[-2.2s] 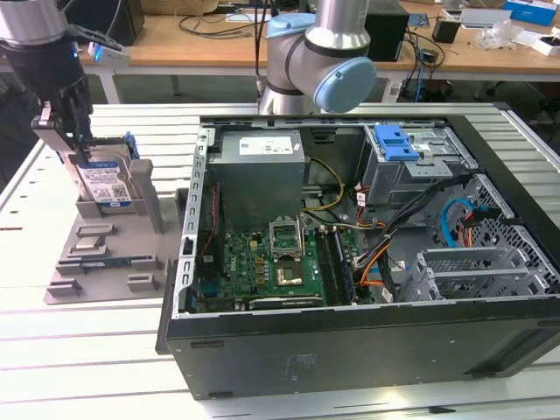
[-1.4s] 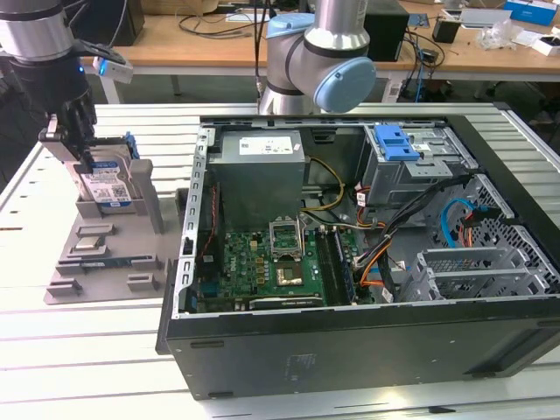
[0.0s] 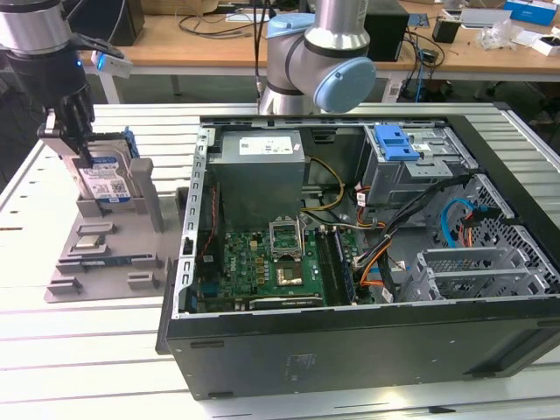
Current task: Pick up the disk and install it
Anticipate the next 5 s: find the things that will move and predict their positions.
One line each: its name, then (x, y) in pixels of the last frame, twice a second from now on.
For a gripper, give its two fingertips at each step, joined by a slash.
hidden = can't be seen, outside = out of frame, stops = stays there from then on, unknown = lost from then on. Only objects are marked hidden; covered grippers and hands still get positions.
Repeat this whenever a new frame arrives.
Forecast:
hard disk in blue caddy: (101, 169) (101, 166) (100, 163) (98, 157) (96, 153) (95, 148) (93, 142) (92, 136) (90, 130) (89, 125) (86, 118)
black robot gripper: (85, 168)/(88, 157) (84, 164)/(87, 154) (82, 160)/(86, 150) (80, 155)/(83, 144) (77, 150)/(81, 139) (75, 144)/(79, 134) (73, 137)/(76, 127) (70, 131)/(74, 121) (68, 124)/(72, 115) (65, 118)/(70, 108) (62, 110)/(67, 101)

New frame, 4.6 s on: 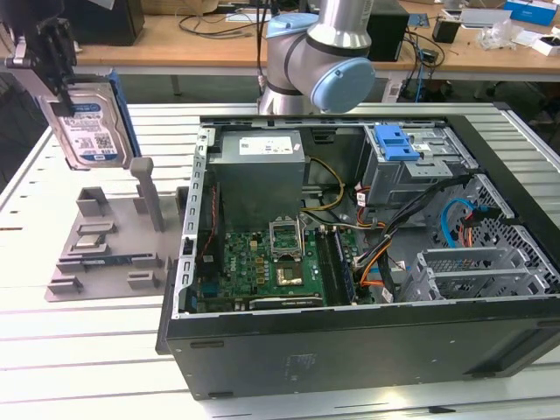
hard disk in blue caddy: (88, 123) (86, 116) (83, 109) (81, 101) (77, 93) (74, 82) (70, 72) (66, 60) (62, 49) (58, 39) (54, 28)
black robot gripper: (65, 116)/(69, 107) (62, 108)/(66, 99) (58, 100)/(62, 91) (54, 91)/(59, 82) (51, 82)/(56, 74) (46, 71)/(51, 63) (41, 60)/(46, 52) (36, 47)/(41, 40) (33, 40)/(39, 33) outside outside

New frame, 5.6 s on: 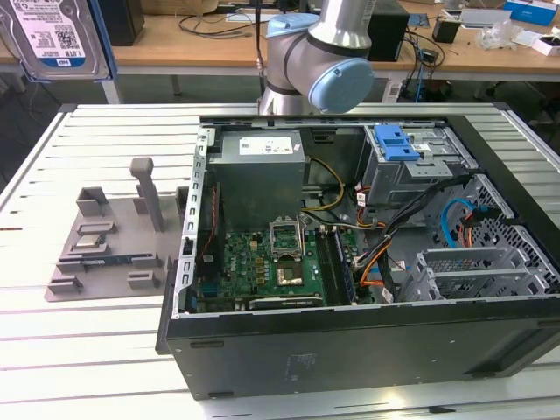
hard disk in blue caddy: (50, 16) (48, 11) (45, 5) (43, 1) (43, 0) (65, 0) (88, 0) (110, 0) (133, 0) (166, 0) (200, 0)

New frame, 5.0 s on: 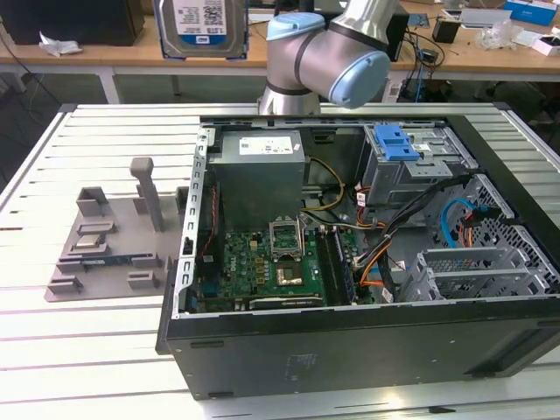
hard disk in blue caddy: (200, 0) (226, 0) (251, 0) (281, 0) (304, 2) (322, 5) (327, 10) (329, 18) (332, 33) (334, 45) (337, 50)

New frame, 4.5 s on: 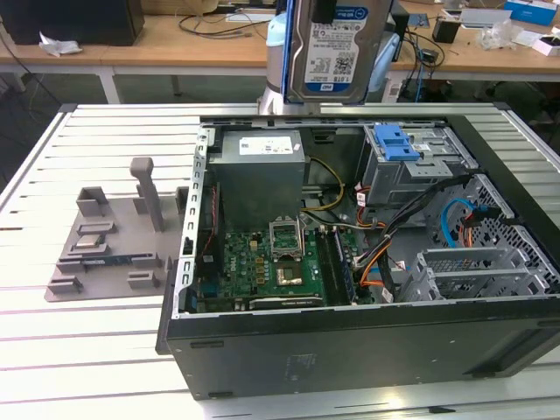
hard disk in blue caddy: (334, 45) (337, 50) (339, 55) (341, 60) (344, 67) (346, 72) (348, 76) (350, 81) (353, 86) (355, 90) (357, 94)
black robot gripper: (322, 23)/(321, 16) (324, 29)/(323, 21) (326, 34)/(325, 26) (328, 40)/(326, 31) (329, 47)/(328, 37) (331, 53)/(329, 43) (333, 58)/(331, 48) (334, 64)/(332, 54) (336, 70)/(334, 59) (338, 75)/(336, 64) (340, 80)/(337, 68)

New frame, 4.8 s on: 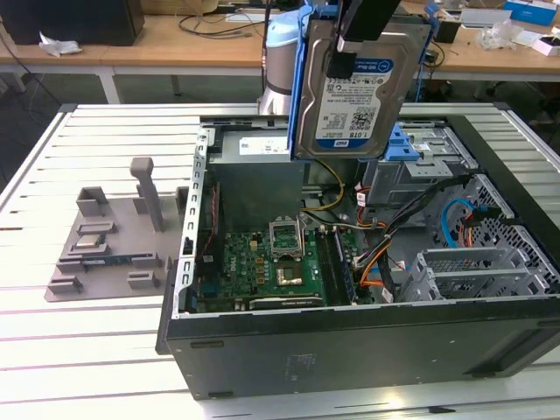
hard disk in blue caddy: (356, 93) (358, 96) (361, 101) (364, 108) (367, 115) (372, 124) (378, 134) (390, 140) (412, 141) (434, 142) (456, 143)
black robot gripper: (339, 78)/(337, 66) (341, 82)/(338, 71) (343, 88)/(340, 77) (345, 95)/(342, 83) (347, 104)/(344, 91) (351, 114)/(348, 100) (356, 124)/(352, 110) (369, 131)/(365, 116) (394, 132)/(388, 117) (418, 133)/(412, 118) (443, 134)/(436, 119)

